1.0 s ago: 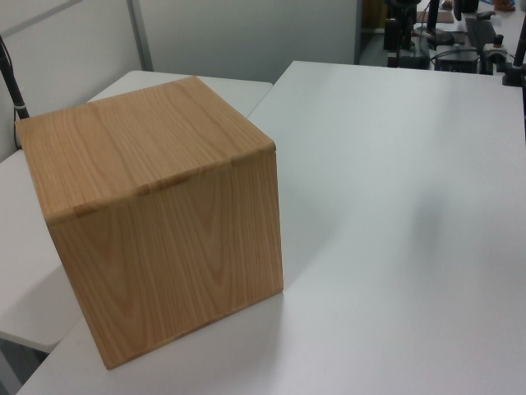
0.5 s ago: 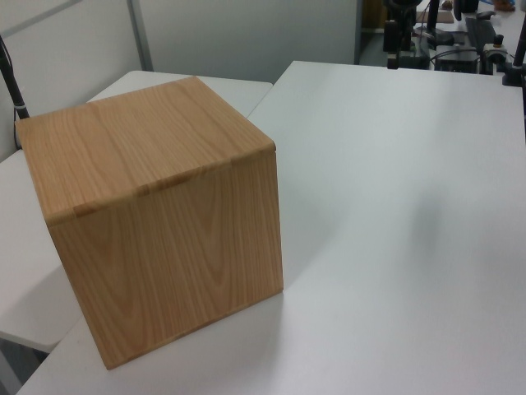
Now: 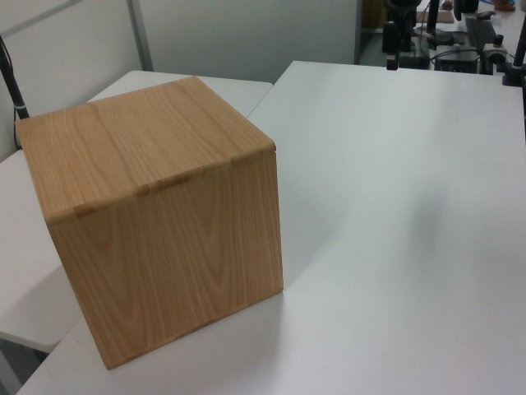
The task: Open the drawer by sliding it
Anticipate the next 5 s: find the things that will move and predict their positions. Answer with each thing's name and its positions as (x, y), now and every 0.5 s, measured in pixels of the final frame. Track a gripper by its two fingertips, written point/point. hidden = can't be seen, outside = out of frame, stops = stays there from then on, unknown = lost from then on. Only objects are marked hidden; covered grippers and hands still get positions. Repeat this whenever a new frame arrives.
gripper: (405, 53)/(393, 70) (404, 61)/(385, 77) (365, 74)/(336, 79) (327, 98)/(294, 95) (293, 124)/(260, 114) (276, 133)/(243, 120) (255, 133)/(234, 122) (245, 131)/(239, 128) (246, 135)/(237, 131) (245, 138)/(238, 134) (247, 137)/(241, 134)

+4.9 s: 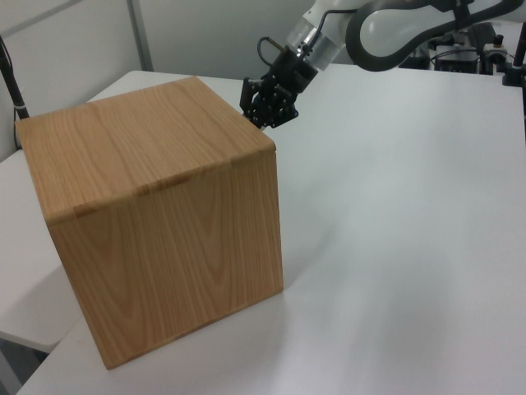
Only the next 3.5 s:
wooden drawer: hidden (232, 151) (273, 140) (301, 131) (305, 130) stops
gripper: (245, 138)/(240, 135) (266, 131)/(260, 128) (312, 118)/(306, 115) (341, 107)/(334, 105) (364, 79)/(331, 69) (409, 43)/(375, 48) (438, 39)/(424, 60) (423, 40)/(414, 63)

